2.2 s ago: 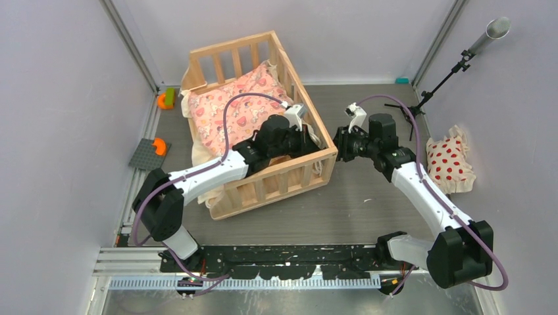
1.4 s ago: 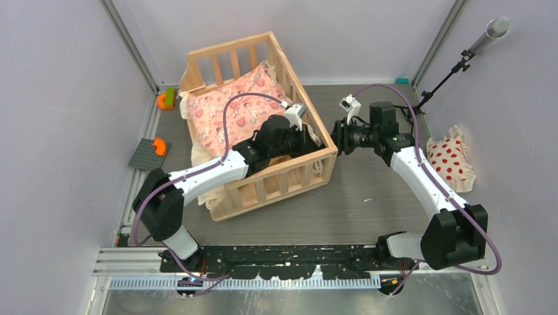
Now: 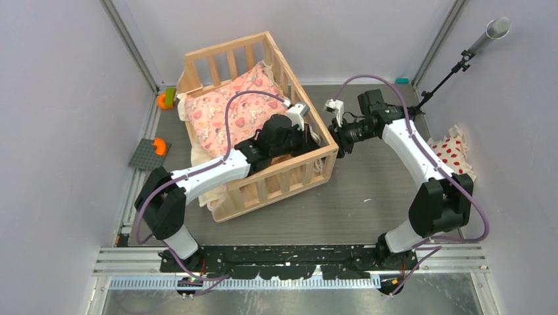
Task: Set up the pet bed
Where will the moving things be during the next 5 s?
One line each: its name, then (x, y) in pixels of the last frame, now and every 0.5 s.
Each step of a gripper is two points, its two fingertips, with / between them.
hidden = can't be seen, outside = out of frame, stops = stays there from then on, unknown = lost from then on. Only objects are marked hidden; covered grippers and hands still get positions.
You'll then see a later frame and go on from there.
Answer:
robot's left gripper: (318, 148)/(319, 149) (318, 148)/(319, 148) (318, 147)/(319, 148) (318, 146)/(323, 148) (318, 146)/(324, 148) (318, 147)/(323, 148) (318, 146)/(318, 146) (318, 146)/(318, 146) (320, 148)/(320, 148) (314, 161)/(314, 161) (312, 173)/(313, 173)
robot's right gripper: (320, 158)/(322, 154) (317, 158)/(320, 154) (317, 159)/(317, 159) (319, 156)/(319, 156) (320, 154)/(320, 154) (323, 152)/(323, 152) (330, 149)/(330, 149) (340, 143)/(340, 143) (345, 152)/(349, 151) (345, 166)/(350, 165) (343, 176)/(347, 175)

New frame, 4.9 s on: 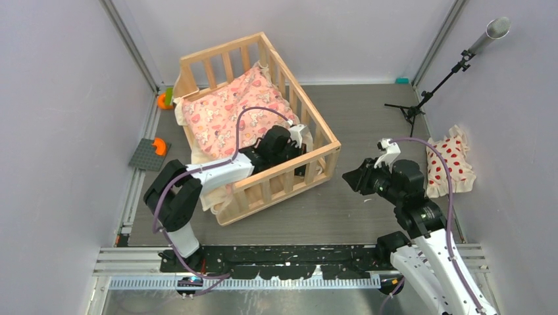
robot's left gripper: (313, 173)/(313, 173) (311, 171)/(312, 171) (318, 164)/(319, 165) (323, 159)/(324, 159) (326, 155)/(327, 155) (327, 154)/(327, 154) (327, 154)/(327, 154) (326, 152)/(326, 152) (324, 150)/(325, 150) (322, 147)/(323, 147) (320, 146)/(321, 146)
robot's right gripper: (343, 175)/(347, 175) (339, 178)/(343, 177) (331, 177)/(334, 176) (327, 174)/(330, 174) (325, 171)/(328, 171) (321, 168)/(324, 167) (319, 166)/(322, 165) (318, 162)/(321, 162) (315, 160)/(320, 159) (313, 157)/(318, 155) (310, 155)/(317, 152)

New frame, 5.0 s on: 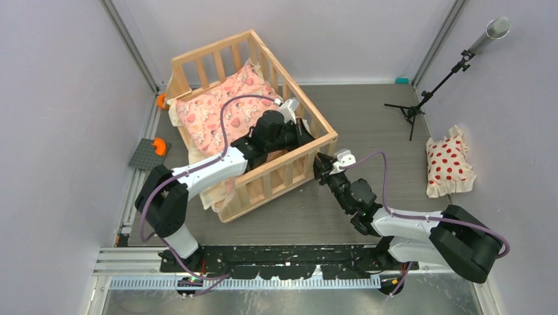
pink patterned mattress with ties: (242, 131) (242, 131) (244, 132) (246, 134) (246, 136) (243, 137) (243, 137) (243, 139) stops
robot's left gripper: (321, 146)/(321, 146) (320, 146)/(321, 146) (318, 147)/(325, 147) (314, 151)/(325, 152) (295, 155)/(311, 161) (271, 142)/(291, 153) (269, 154)/(285, 175) (280, 175)/(285, 187) (280, 177)/(283, 182) stops
robot's right gripper: (311, 155)/(317, 152) (311, 152)/(311, 151) (322, 159)/(323, 159) (326, 168)/(327, 168) (329, 176)/(329, 176) (326, 180)/(326, 179) (323, 182)/(323, 182) (321, 185)/(322, 184) (319, 193)/(319, 193) (320, 199)/(321, 199) (320, 205)/(321, 205)

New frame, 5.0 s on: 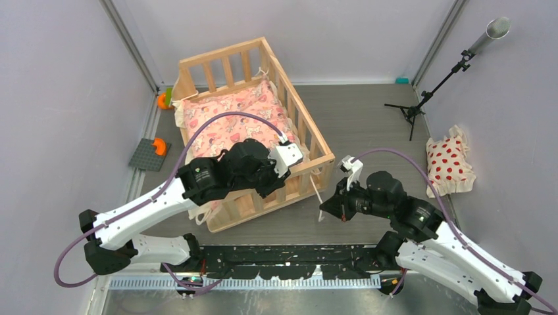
wooden slatted pet bed frame: (254, 136) (248, 136) (239, 138) (235, 139) (238, 139) (258, 136) (268, 123) (263, 115) stops
pink patterned mattress with ties: (243, 143) (237, 143) (229, 145) (227, 146) (229, 146) (251, 142) (260, 130) (257, 123) stops
robot's left gripper: (279, 176)/(283, 181) (278, 170)/(282, 176) (268, 175)/(271, 181) (263, 178)/(266, 185) (261, 180)/(264, 187) (275, 182)/(277, 189) (284, 169)/(286, 176) (269, 153)/(271, 161) (262, 148)/(269, 164) (252, 137)/(267, 163) (248, 143)/(260, 177)
robot's right gripper: (321, 206)/(321, 206) (322, 198)/(334, 193) (318, 180)/(330, 167) (306, 178)/(314, 162) (300, 175)/(300, 171) (313, 186)/(316, 178) (319, 183)/(324, 176) (303, 170)/(310, 164) (303, 187)/(319, 168) (320, 123)/(350, 118) (302, 101)/(327, 104)

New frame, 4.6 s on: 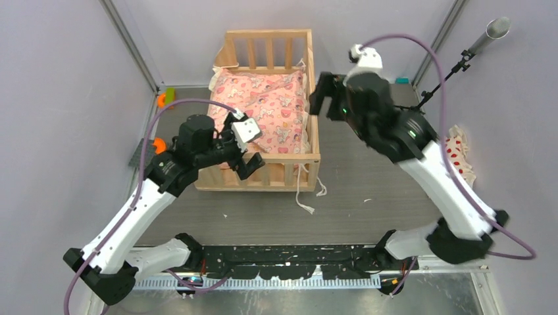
wooden slatted pet bed frame: (262, 115) (262, 115) (276, 116) (291, 117) (303, 118) (302, 118) (295, 118) (285, 120) stops
pink patterned mattress with ties: (257, 123) (257, 123) (270, 121) (284, 120) (295, 118) (294, 118) (287, 118) (276, 117) stops
robot's left gripper: (250, 135)/(265, 162) (243, 147)/(256, 180) (221, 159)/(240, 179) (226, 168)/(245, 185) (240, 175)/(257, 194) (240, 171)/(259, 185) (233, 173)/(255, 179) (234, 184)/(253, 192) (245, 194)/(259, 204) (252, 196)/(263, 207) (256, 198)/(261, 202)
robot's right gripper: (312, 97)/(342, 99) (309, 98)/(318, 99) (326, 105)/(332, 107) (353, 114)/(359, 117) (343, 104)/(366, 113) (368, 143)/(376, 147) (338, 144)/(344, 145) (330, 153)/(341, 154) (303, 194)/(311, 186) (280, 204)/(286, 195) (277, 204)/(281, 198)

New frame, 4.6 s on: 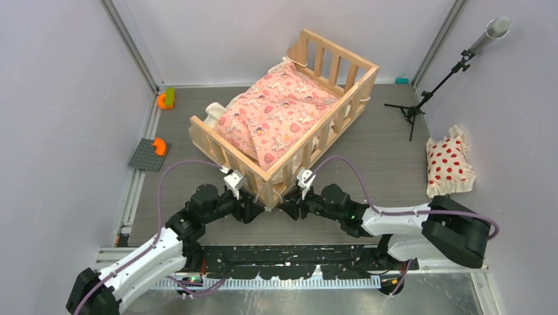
robot's left gripper: (253, 197)/(264, 207) (258, 199)/(260, 201) (258, 202)/(259, 203) (263, 220)/(263, 221) (266, 223)/(266, 224) (268, 222)/(269, 222) (269, 220)/(270, 220) (271, 218)/(272, 220) (266, 215)/(273, 222) (258, 211)/(268, 221) (257, 215)/(260, 217)
robot's right gripper: (278, 205)/(284, 196) (277, 202)/(279, 200) (278, 207)/(278, 207) (283, 219)/(284, 218) (280, 216)/(281, 216) (270, 212)/(271, 211) (274, 216)/(274, 216) (269, 220)/(269, 220) (266, 220)/(267, 220) (267, 217)/(267, 217) (267, 215)/(267, 215)

